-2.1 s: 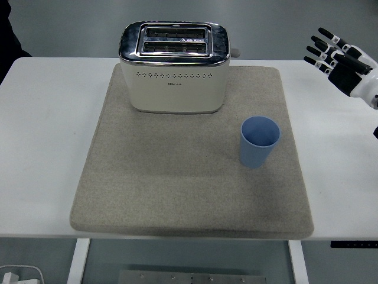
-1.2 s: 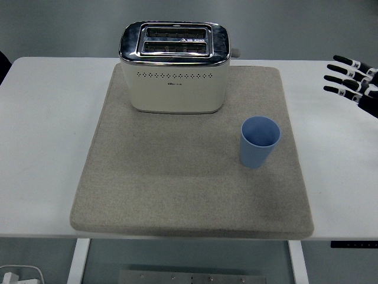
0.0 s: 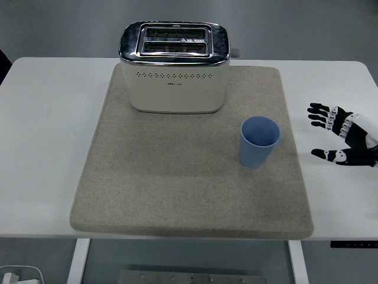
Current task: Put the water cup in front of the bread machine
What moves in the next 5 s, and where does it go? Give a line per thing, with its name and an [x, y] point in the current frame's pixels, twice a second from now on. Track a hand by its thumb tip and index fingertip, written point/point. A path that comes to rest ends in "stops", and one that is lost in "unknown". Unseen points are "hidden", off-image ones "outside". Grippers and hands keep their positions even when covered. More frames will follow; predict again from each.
blue plastic cup: [259, 141] [259, 141] [259, 141] [259, 141] [256, 141] [253, 141] [249, 141] [245, 140] [237, 138] [204, 129] [175, 125]
right black and white robot hand: [312, 152]/[311, 105] [285, 154]/[286, 108] [272, 155]/[273, 109] [264, 154]/[266, 109] [253, 154]/[255, 110] [244, 155]/[246, 112] [238, 156]/[240, 114] [234, 154]/[235, 113] [228, 149]/[227, 110] [194, 141]/[191, 102] [164, 139]/[160, 100]

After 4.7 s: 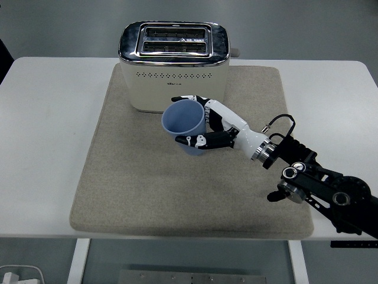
blue plastic cup: [185, 125] [166, 125] [165, 123] [170, 125] [169, 124] [167, 124] [166, 125] [166, 125] [171, 125] [175, 125] [177, 125]
right black and white robot hand: [176, 139]/[172, 99] [155, 138]/[151, 101] [153, 135]/[150, 99] [158, 137]/[157, 102] [157, 138]/[156, 100] [154, 136]/[156, 94] [153, 137]/[155, 94] [153, 138]/[155, 96] [161, 139]/[162, 98] [171, 140]/[171, 100] [187, 140]/[188, 101]

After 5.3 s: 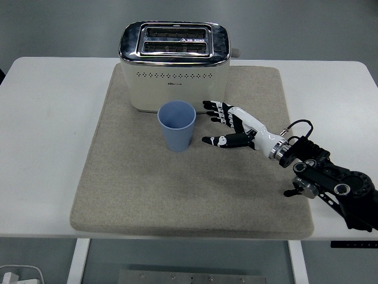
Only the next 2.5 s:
right black and white robot hand: [203, 140]/[203, 102] [240, 118]/[244, 82] [253, 102]/[258, 74] [281, 88]/[269, 68] [291, 76]/[283, 60] [291, 76]/[283, 60]

